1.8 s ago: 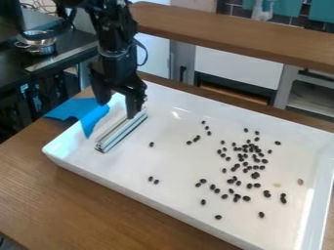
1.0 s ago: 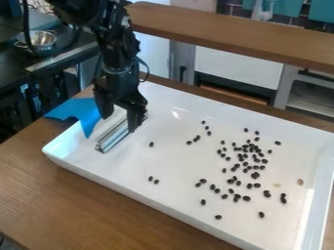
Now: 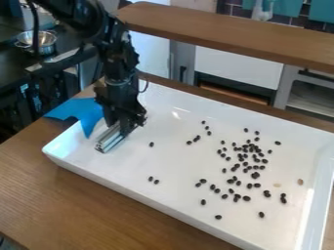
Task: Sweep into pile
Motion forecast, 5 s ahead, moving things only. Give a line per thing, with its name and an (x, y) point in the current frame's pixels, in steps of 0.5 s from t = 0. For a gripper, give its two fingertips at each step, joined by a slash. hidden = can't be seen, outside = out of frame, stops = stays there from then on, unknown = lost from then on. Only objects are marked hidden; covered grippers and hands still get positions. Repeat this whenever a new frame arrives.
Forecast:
silver aluminium bar: (122, 131) (123, 136) (147, 151) (180, 168) (220, 180) (241, 182) (200, 127) (183, 123) (166, 120) (171, 127) (190, 140)
black robot gripper: (111, 128)/(124, 136) (113, 133)/(126, 141) (137, 148)/(151, 156) (170, 165)/(185, 173) (209, 176)/(225, 186) (228, 178)/(245, 189) (188, 126)/(203, 133) (172, 122)/(185, 129) (156, 117)/(168, 124) (162, 124)/(175, 131) (181, 138)/(194, 147)

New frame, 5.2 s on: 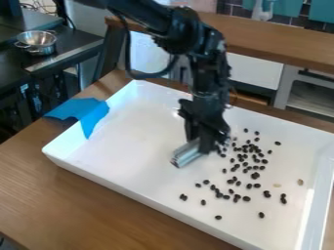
silver aluminium bar: (199, 147) (240, 169) (249, 173) (221, 147) (181, 135) (172, 159) (183, 174) (202, 185) (233, 197) (247, 197) (237, 179)
black beans: (243, 170) (253, 178) (268, 191) (272, 195) (272, 195) (272, 195) (272, 195) (273, 196) (276, 196) stops
black robot gripper: (190, 145)/(204, 154) (230, 165)/(243, 178) (238, 168)/(252, 180) (211, 142)/(225, 153) (173, 130)/(188, 138) (164, 155)/(180, 164) (177, 168)/(193, 178) (197, 178)/(212, 190) (224, 189)/(241, 201) (238, 190)/(254, 203) (228, 173)/(245, 183)

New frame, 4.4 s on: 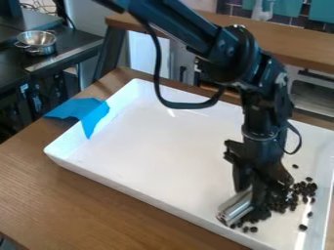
silver aluminium bar: (249, 201) (239, 182) (229, 164) (220, 145) (231, 147) (247, 155) (263, 162) (276, 179) (275, 180) (189, 125) (123, 112)
black beans: (278, 196) (278, 196) (278, 196) (278, 196) (279, 196) (280, 197) (281, 197) (284, 199) stops
black robot gripper: (240, 194)/(256, 207) (230, 176)/(247, 187) (221, 159)/(238, 167) (211, 142)/(228, 147) (222, 144)/(239, 150) (238, 150)/(255, 158) (254, 157)/(270, 167) (268, 172)/(284, 184) (266, 174)/(282, 185) (181, 121)/(197, 128) (114, 109)/(129, 115)

